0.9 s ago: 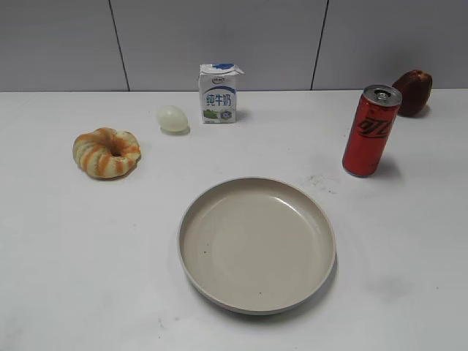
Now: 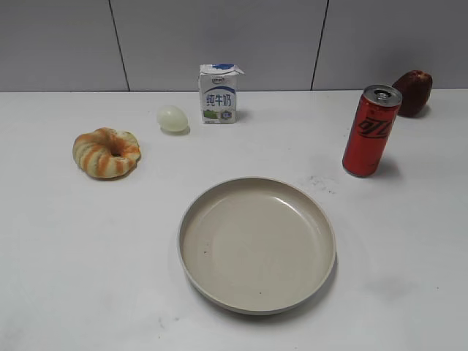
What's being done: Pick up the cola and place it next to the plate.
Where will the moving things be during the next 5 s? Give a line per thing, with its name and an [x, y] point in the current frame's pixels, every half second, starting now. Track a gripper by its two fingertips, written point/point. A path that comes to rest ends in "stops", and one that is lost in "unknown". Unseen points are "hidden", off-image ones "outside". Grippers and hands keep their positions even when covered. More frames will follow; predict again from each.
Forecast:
red cola can: [371, 131] [371, 131] [371, 131] [371, 131] [371, 131] [370, 130] [384, 125] [390, 151] [376, 198] [369, 203] [368, 203]
black robot gripper: outside [441, 100]/[467, 99] [387, 79]/[431, 78] [365, 89]/[412, 88] [357, 109]/[404, 109] [355, 120]/[398, 119] [368, 116]/[414, 114] [373, 145]/[424, 140] [359, 195]/[412, 190] [352, 195]/[409, 190] [354, 146]/[413, 142]

